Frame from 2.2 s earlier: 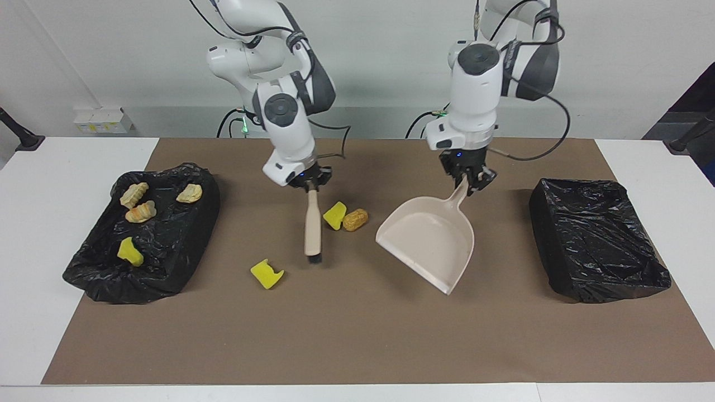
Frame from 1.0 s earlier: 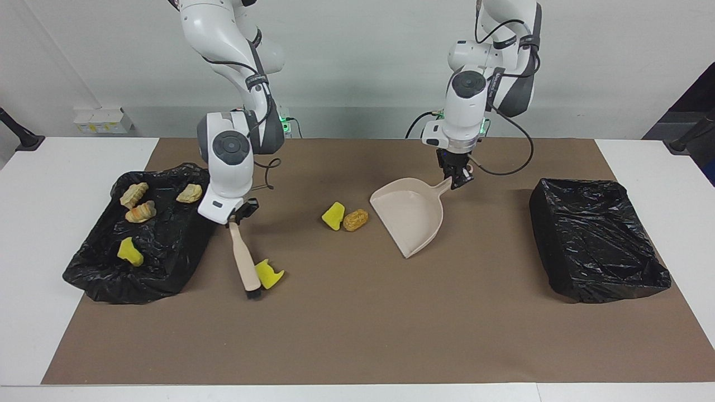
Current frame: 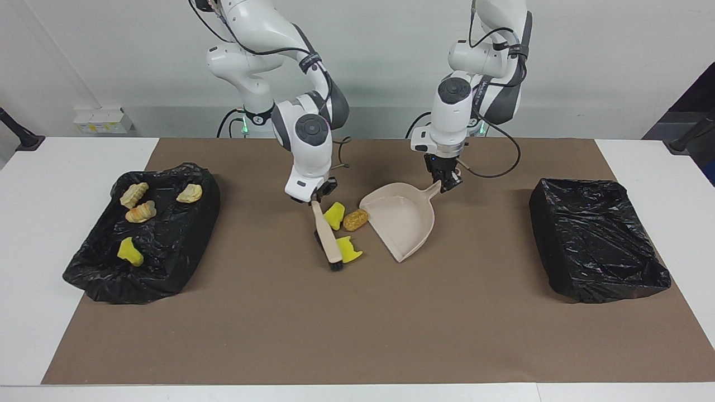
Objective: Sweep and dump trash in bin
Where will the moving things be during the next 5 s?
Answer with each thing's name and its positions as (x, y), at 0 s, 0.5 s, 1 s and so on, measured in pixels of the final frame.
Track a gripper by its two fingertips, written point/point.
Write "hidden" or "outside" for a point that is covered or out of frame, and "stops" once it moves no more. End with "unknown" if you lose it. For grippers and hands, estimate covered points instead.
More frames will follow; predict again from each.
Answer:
beige hand brush: (326, 233) (361, 222) (376, 209) (325, 217) (323, 222) (352, 217) (369, 214) (357, 213) (342, 233) (347, 250) (364, 260)
beige dustpan: (400, 219) (399, 220) (400, 222) (401, 223) (401, 223) (402, 225) (402, 225) (405, 227) (415, 235) (424, 232) (444, 237)
yellow and green sponge piece: (347, 249) (379, 247) (397, 246) (387, 249) (387, 249) (387, 250) (396, 256) (401, 260) (412, 283) (420, 302) (421, 307)
yellow sponge piece: (334, 216) (351, 210) (356, 219) (356, 220) (356, 220) (373, 220) (401, 231) (413, 237) (425, 245) (434, 243) (448, 246)
brown bread piece: (355, 220) (379, 209) (384, 208) (383, 210) (383, 210) (396, 209) (414, 218) (421, 223) (432, 230) (440, 228) (460, 235)
robot's left gripper: (437, 186)/(443, 192) (433, 187)/(440, 194) (432, 189)/(439, 194) (431, 189)/(438, 195) (431, 189)/(438, 195) (431, 189)/(438, 195) (431, 189)/(438, 195) (430, 190)/(438, 194) (435, 195)/(445, 199) (445, 188)/(454, 192) (474, 196)/(482, 203)
robot's right gripper: (309, 204)/(317, 202) (351, 194)/(359, 192) (365, 181)/(373, 179) (317, 184)/(326, 183) (313, 190)/(321, 189) (345, 188)/(353, 186) (367, 182)/(375, 180) (346, 180)/(354, 178) (321, 203)/(329, 200) (331, 221)/(339, 219) (339, 228)/(347, 225)

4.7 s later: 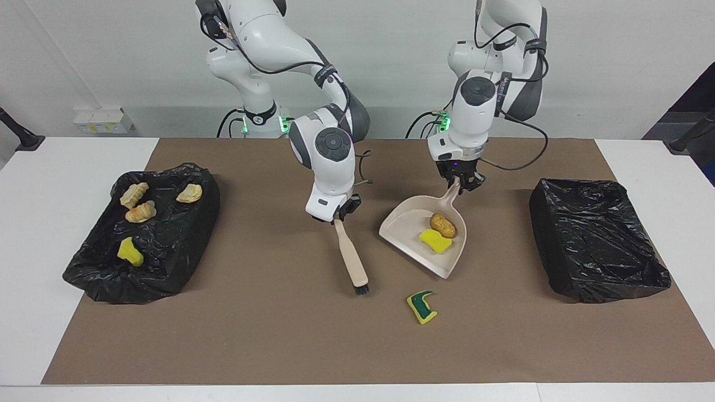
beige hand brush: (351, 255) (369, 262) (390, 276) (401, 275) (412, 254) (402, 235) (381, 227) (375, 211) (374, 191) (378, 178) (378, 175)
beige dustpan: (427, 230) (452, 240) (459, 258) (461, 268) (460, 269) (464, 274) (481, 290) (528, 289) (581, 278) (618, 246) (618, 205)
yellow and green sponge piece: (421, 307) (421, 307) (422, 307) (426, 304) (436, 291) (445, 292) (465, 313) (520, 317) (582, 306) (620, 270) (614, 225)
yellow sponge piece: (436, 240) (454, 249) (462, 268) (464, 277) (462, 276) (465, 278) (481, 293) (524, 293) (573, 280) (609, 246) (611, 203)
brown bread piece: (442, 226) (469, 239) (476, 257) (478, 267) (478, 267) (481, 270) (495, 282) (532, 277) (574, 262) (611, 229) (619, 190)
robot's left gripper: (450, 189)/(460, 193) (490, 204)/(498, 212) (502, 224)/(510, 231) (502, 232)/(510, 240) (501, 233)/(509, 241) (498, 233)/(507, 240) (497, 240)/(508, 245) (527, 243)/(540, 245) (554, 220)/(567, 222) (597, 191)/(610, 193) (616, 152)/(628, 155)
robot's right gripper: (332, 223)/(340, 220) (347, 231)/(355, 228) (365, 250)/(373, 246) (372, 245)/(380, 242) (389, 226)/(397, 222) (379, 202)/(387, 199) (367, 193)/(375, 192) (362, 185)/(370, 185) (367, 161)/(375, 161) (367, 153)/(380, 153) (358, 155)/(387, 154)

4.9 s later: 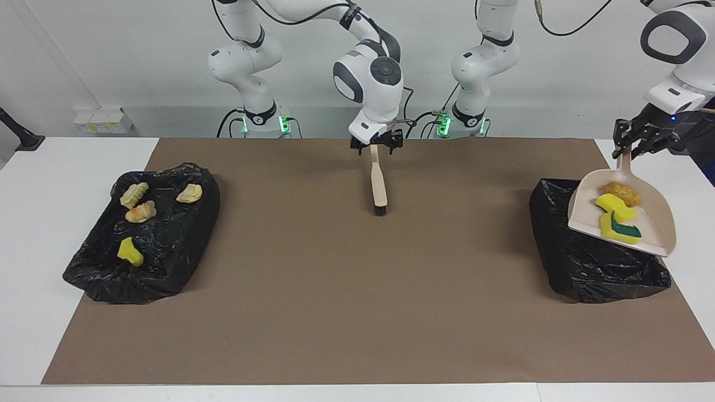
beige dustpan: (622, 209) (598, 188) (605, 183) (611, 184) (627, 181) (600, 196) (539, 218) (464, 242) (394, 271) (374, 274) (375, 274)
yellow and green sponge piece: (619, 229) (590, 209) (589, 207) (574, 224) (574, 224) hidden hidden (574, 224) stops
yellow sponge piece: (614, 207) (594, 188) (594, 189) (573, 215) (574, 213) hidden hidden (574, 213) stops
brown bread piece: (622, 193) (606, 175) (609, 177) (580, 205) (578, 203) hidden hidden (580, 202) stops
robot's left gripper: (617, 157)/(629, 160) (609, 137)/(620, 140) (624, 130)/(637, 133) (636, 131)/(649, 134) (661, 121)/(676, 125) (624, 137)/(639, 141) (545, 163)/(558, 165) (450, 185)/(462, 185) (385, 221)/(396, 221) (369, 225)/(380, 226) (370, 229)/(380, 230)
robot's right gripper: (361, 154)/(389, 153) (324, 166)/(357, 163) (257, 183)/(295, 178) (185, 184)/(227, 181) (167, 168)/(208, 169) (173, 161)/(213, 162) stops

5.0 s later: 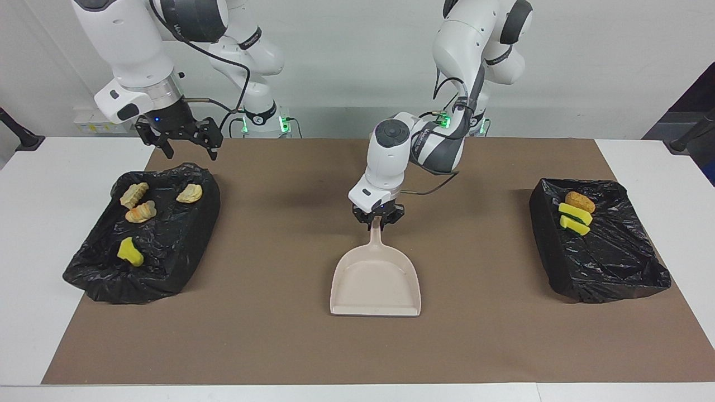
robot's left gripper: (370, 229)/(380, 230) (376, 233)/(404, 232) (414, 228)/(446, 223) (478, 197)/(513, 195) (540, 178)/(576, 177) (557, 141)/(597, 141) (556, 127)/(596, 127) stops

